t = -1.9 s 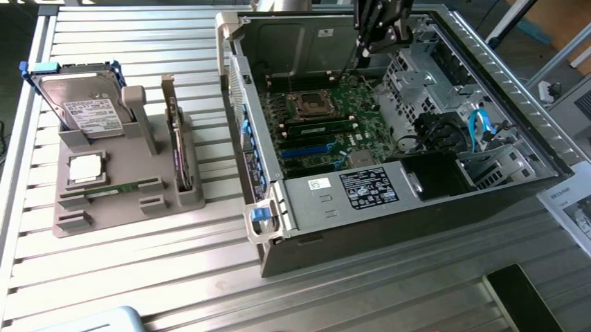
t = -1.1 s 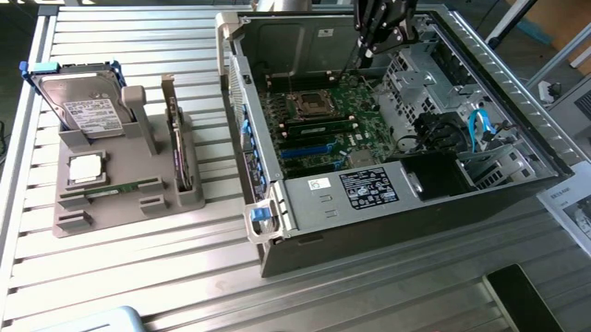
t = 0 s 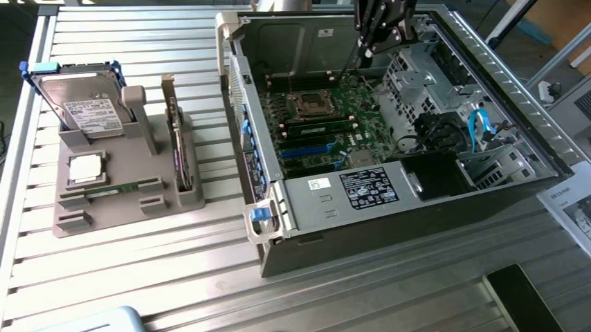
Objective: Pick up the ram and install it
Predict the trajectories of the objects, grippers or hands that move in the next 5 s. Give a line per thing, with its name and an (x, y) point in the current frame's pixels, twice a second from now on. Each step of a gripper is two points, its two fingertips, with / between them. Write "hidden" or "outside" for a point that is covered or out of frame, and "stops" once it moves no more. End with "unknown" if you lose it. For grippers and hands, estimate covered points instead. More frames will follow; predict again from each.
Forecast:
black robot gripper: (362, 65)/(365, 68) (365, 65)/(368, 68) (369, 65)/(372, 68) (375, 65)/(378, 67) (378, 65)/(380, 67) (376, 68)/(379, 71) (375, 71)/(378, 74) (374, 74)/(377, 77) stops

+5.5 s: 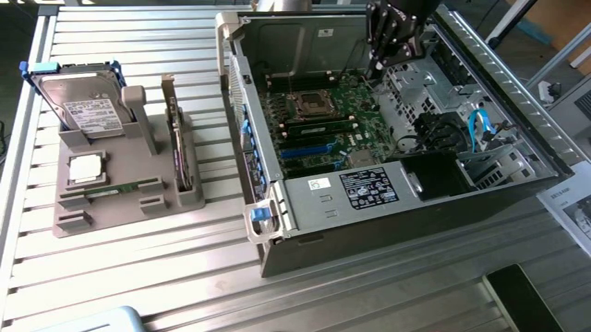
black robot gripper: (371, 77)/(374, 80) (370, 80)/(373, 83) (368, 83)/(371, 86) (367, 85)/(370, 88) (365, 88)/(368, 91) (364, 91)/(367, 94) (364, 92)/(367, 95) (363, 94)/(366, 97) (362, 97)/(365, 100) (361, 100)/(363, 103) (360, 102)/(363, 104)

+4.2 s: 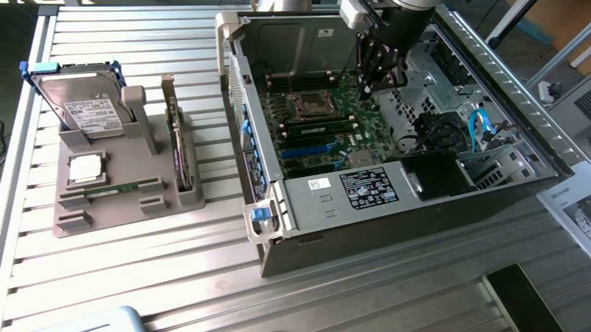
black robot gripper: (361, 99)/(364, 101) (360, 101)/(363, 103) (359, 102)/(362, 105) (359, 104)/(361, 107) (358, 107)/(360, 109) (357, 109)/(360, 112) (356, 111)/(358, 114) (354, 113)/(357, 116) stops

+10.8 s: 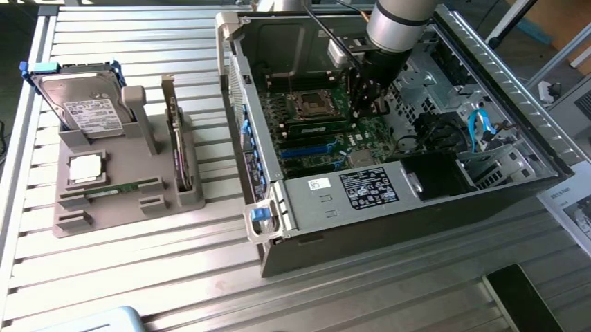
black robot gripper: (351, 121)/(354, 124) (351, 120)/(354, 122) (352, 119)/(355, 121) (352, 117)/(355, 120) (348, 118)/(350, 120) (343, 118)/(345, 121) (338, 118)/(340, 121) (332, 119)/(334, 122) (330, 119)/(332, 122) (328, 120)/(329, 123) (325, 120)/(327, 123)

